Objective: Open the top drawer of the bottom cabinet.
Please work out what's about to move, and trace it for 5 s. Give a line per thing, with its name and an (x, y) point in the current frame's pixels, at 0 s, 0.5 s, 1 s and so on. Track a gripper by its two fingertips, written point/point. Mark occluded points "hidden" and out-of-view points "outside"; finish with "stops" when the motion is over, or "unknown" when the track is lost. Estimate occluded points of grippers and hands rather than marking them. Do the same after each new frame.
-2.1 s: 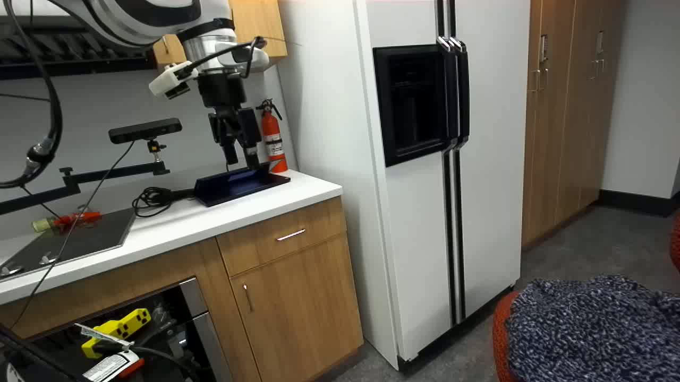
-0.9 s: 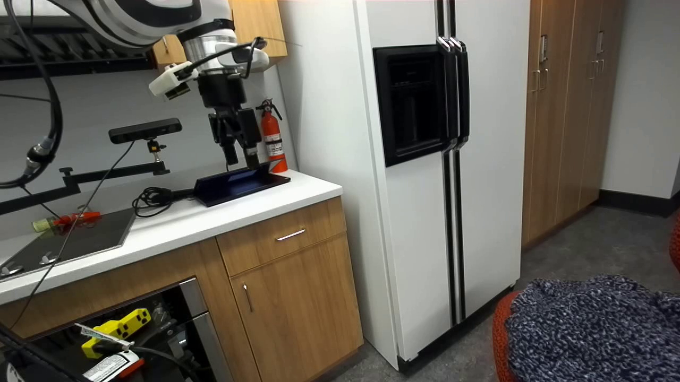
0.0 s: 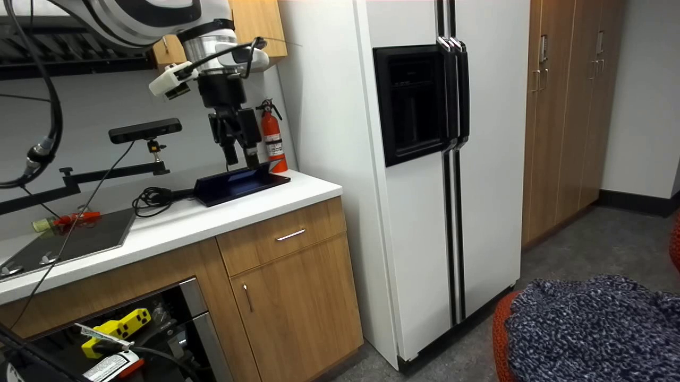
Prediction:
gripper: (254, 166)/(235, 163) (255, 167)/(235, 164) (256, 166)/(235, 164) (256, 166)/(235, 164) (256, 166)/(235, 164) (289, 143)/(265, 142) (292, 146)/(269, 145) (296, 170)/(273, 166) (296, 190)/(274, 183) (297, 189)/(275, 182) (297, 206)/(276, 196)

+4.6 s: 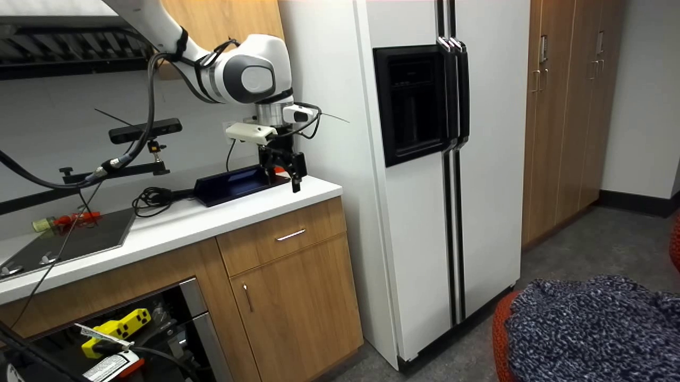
gripper: (296, 191)/(275, 183) (298, 210)/(278, 200) (300, 221)/(280, 209) (301, 225)/(281, 213) (308, 228)/(288, 215) (312, 230)/(293, 216) (312, 232)/(293, 218) (307, 246)/(289, 230) (307, 248)/(290, 232) (308, 251)/(291, 235) (312, 251)/(295, 235)

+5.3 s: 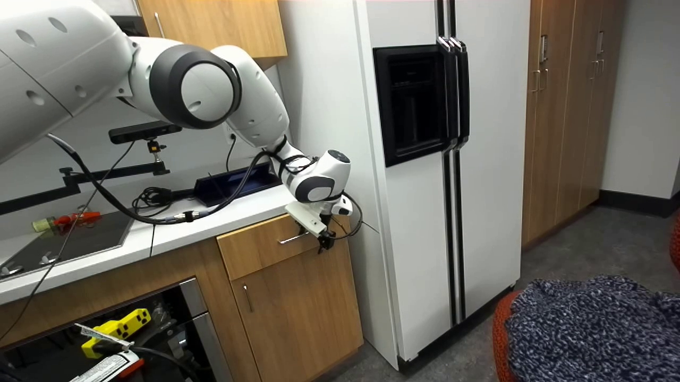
wooden drawer with metal handle: (288, 237) (291, 241) (291, 241) (291, 241) (291, 241) (292, 241) (292, 241) (295, 243) (299, 248) (303, 252) (305, 255)
gripper: (319, 252)/(302, 237) (328, 256)/(309, 242) (324, 244)/(304, 231) (312, 213)/(291, 203) (300, 216)/(279, 205) (300, 226)/(279, 215) (304, 230)/(283, 220) (315, 233)/(294, 223) (327, 236)/(305, 227) (337, 242)/(314, 234) (336, 247)/(313, 239)

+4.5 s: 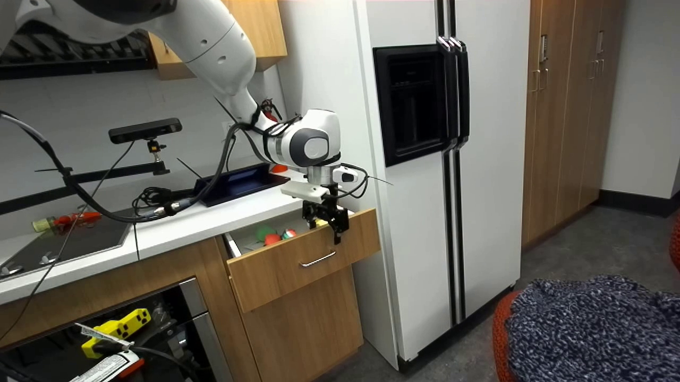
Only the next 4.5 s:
gripper: (337, 243)/(314, 235) (336, 247)/(313, 240) (341, 247)/(319, 243) (342, 247)/(321, 243) (342, 244)/(321, 240) (350, 237)/(326, 235) (361, 229)/(336, 230) (364, 218)/(338, 220) stops

